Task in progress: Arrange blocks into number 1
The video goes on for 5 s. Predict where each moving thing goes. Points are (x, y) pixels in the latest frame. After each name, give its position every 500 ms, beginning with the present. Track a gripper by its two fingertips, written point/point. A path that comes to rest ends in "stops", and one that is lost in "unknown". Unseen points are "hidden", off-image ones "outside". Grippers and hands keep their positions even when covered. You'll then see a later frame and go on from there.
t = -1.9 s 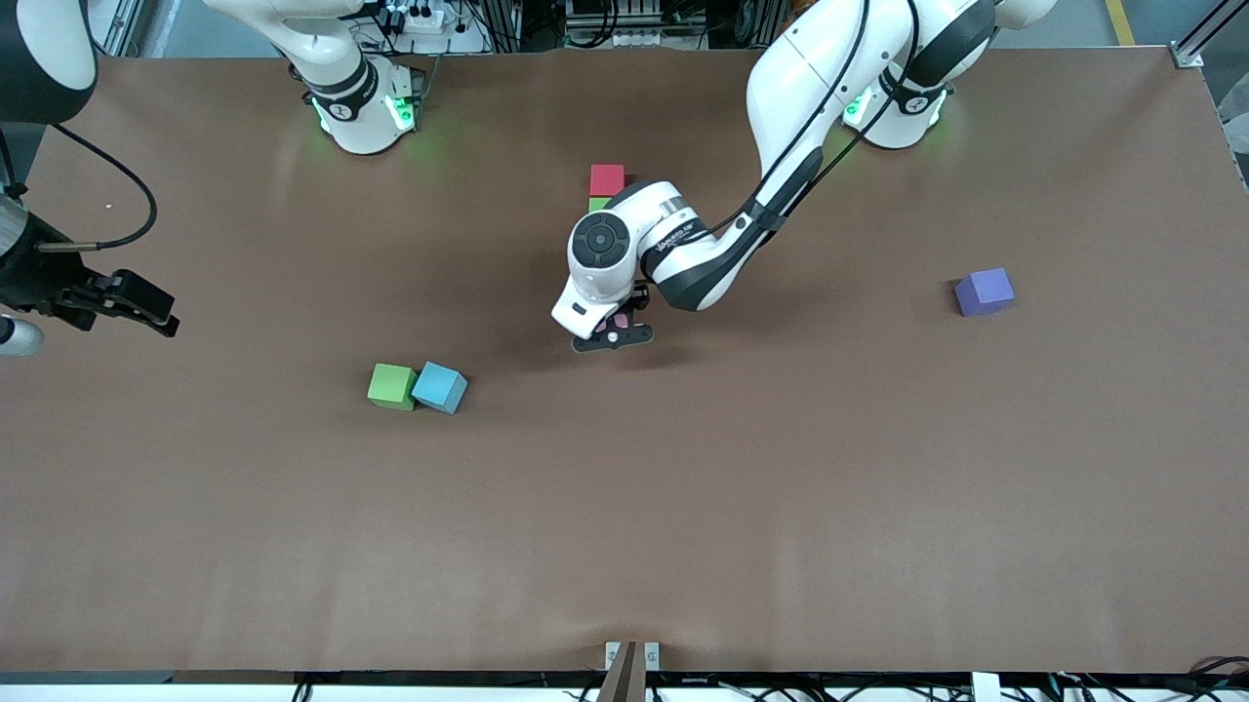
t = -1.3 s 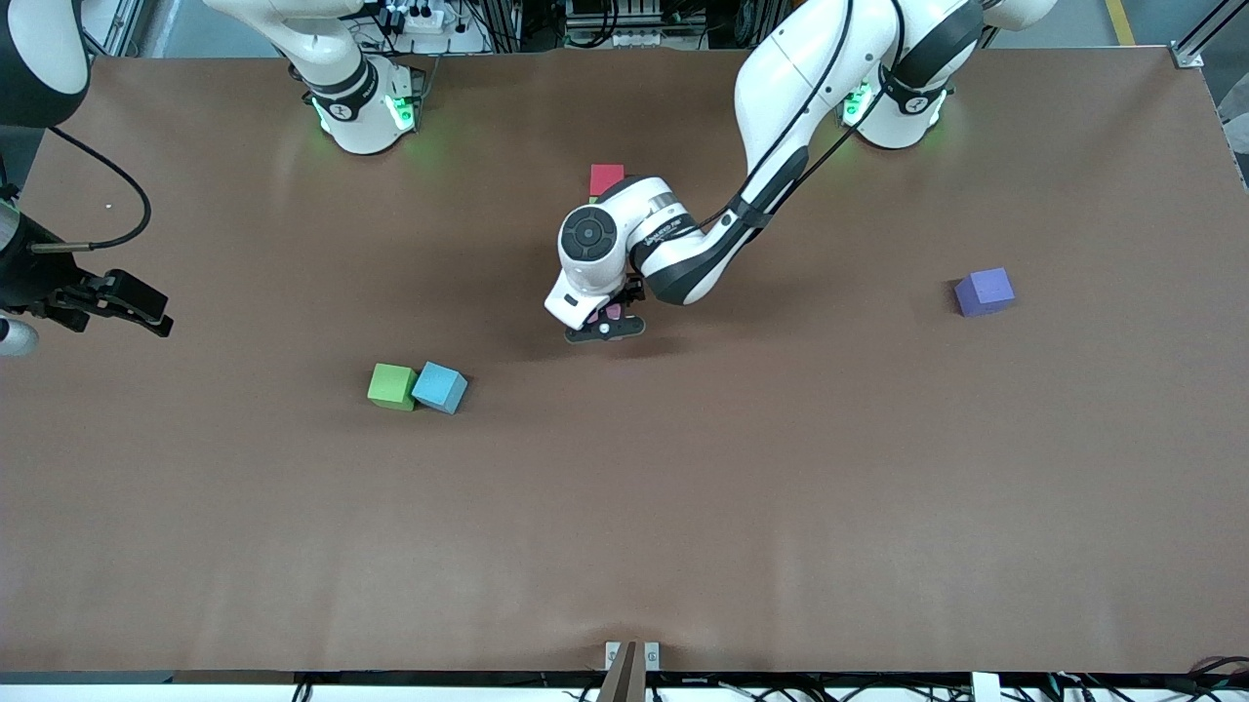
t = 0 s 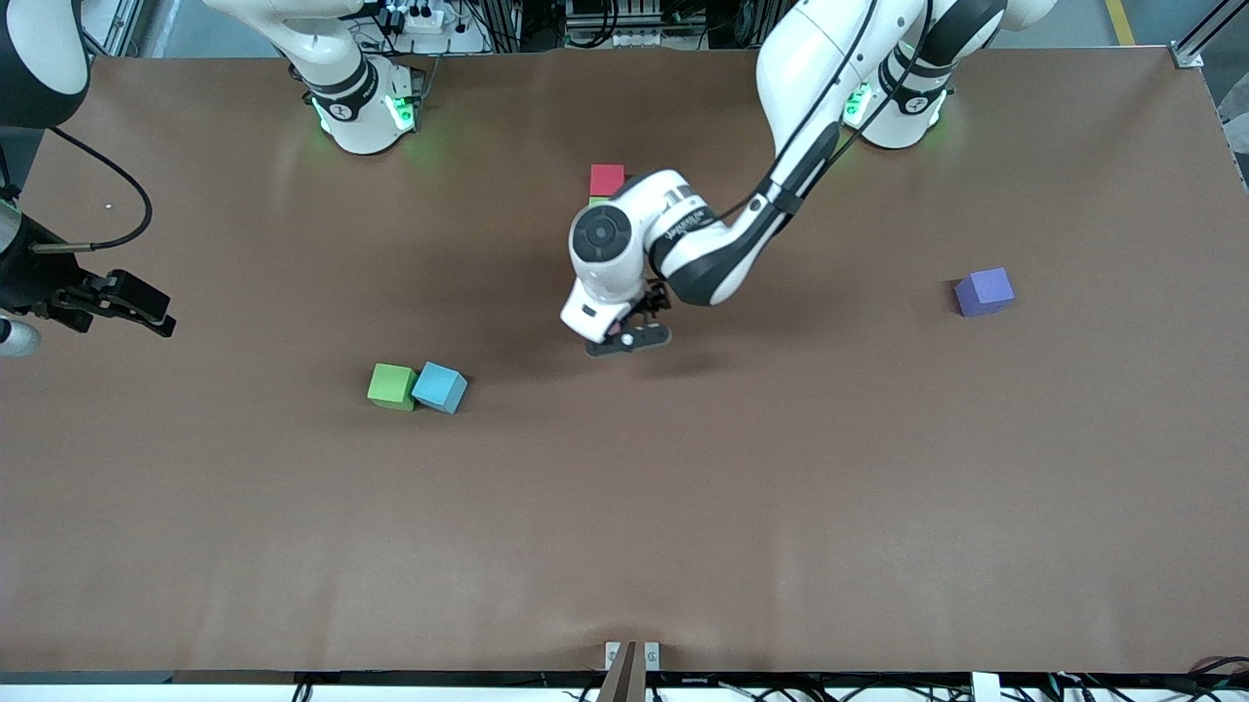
robot's left gripper: (602, 324)/(652, 314) (662, 348)/(711, 333) (661, 345)/(710, 330) (663, 347)/(712, 331) (679, 353)/(728, 336) (700, 340)/(747, 321) (691, 320)/(736, 301) (681, 330)/(727, 310) (672, 329)/(718, 311) (696, 332)/(742, 311) (692, 318)/(737, 295)

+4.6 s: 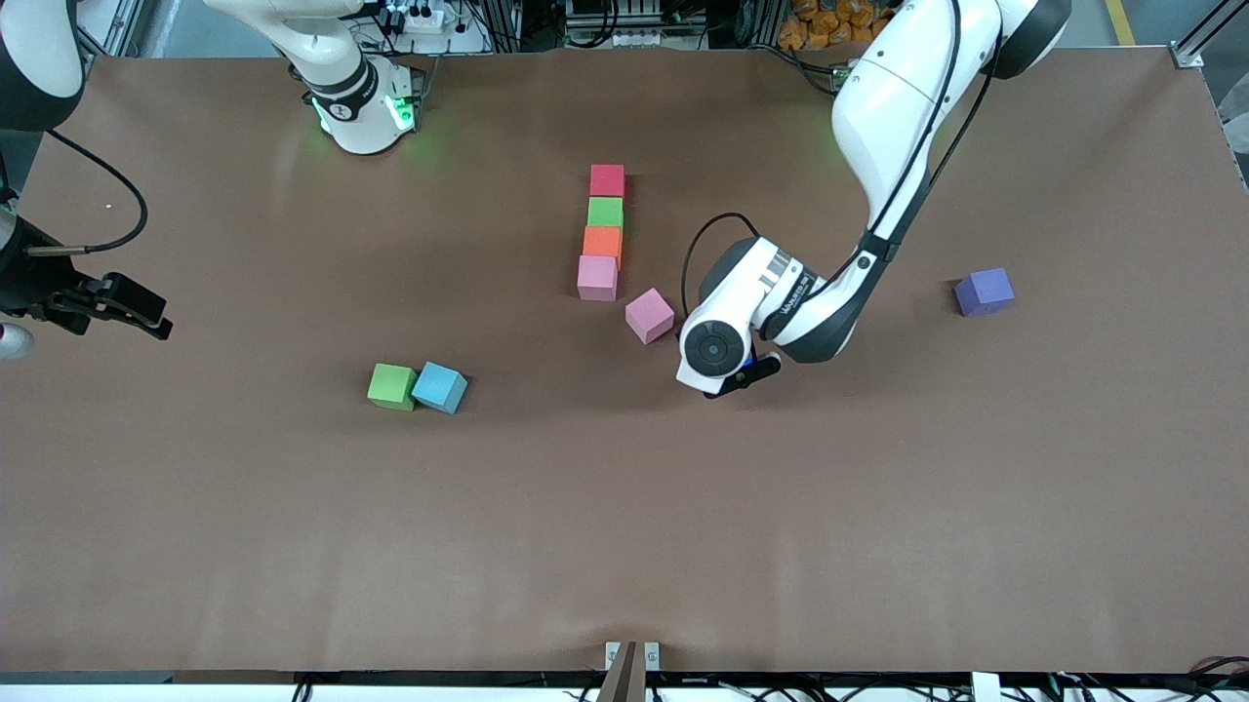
pink block: (650, 314) (650, 314) (650, 314) (649, 314) (648, 314) (648, 314) (647, 314) (640, 312) (634, 311) stops
robot's left gripper: (697, 326)/(743, 305) (689, 316)/(734, 293) (680, 321)/(724, 297) (661, 333)/(705, 310) (673, 332)/(717, 308) (692, 328)/(735, 301) (682, 320)/(723, 291) (661, 325)/(702, 296) (647, 326)/(688, 297) (671, 345)/(711, 313) (664, 303)/(704, 276)

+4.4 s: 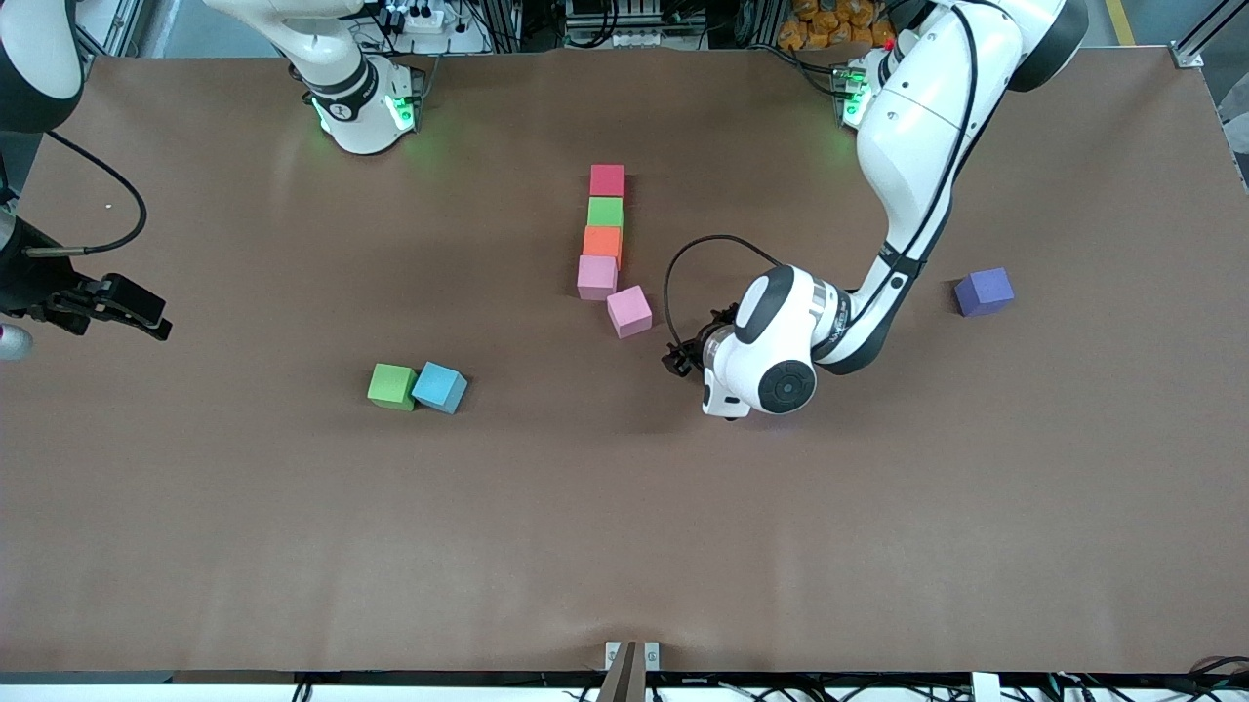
pink block: (628, 310) (625, 309) (621, 309) (618, 309) (614, 312) (597, 310) stops
robot's left gripper: (671, 348)/(710, 316) (665, 305)/(705, 278) (655, 303)/(696, 278) (646, 307)/(689, 283) (635, 317)/(680, 296) (617, 314)/(662, 294) (612, 307)/(657, 289) (631, 330)/(677, 311) (629, 332)/(676, 311) (620, 330)/(668, 310) (758, 396)/(812, 364)

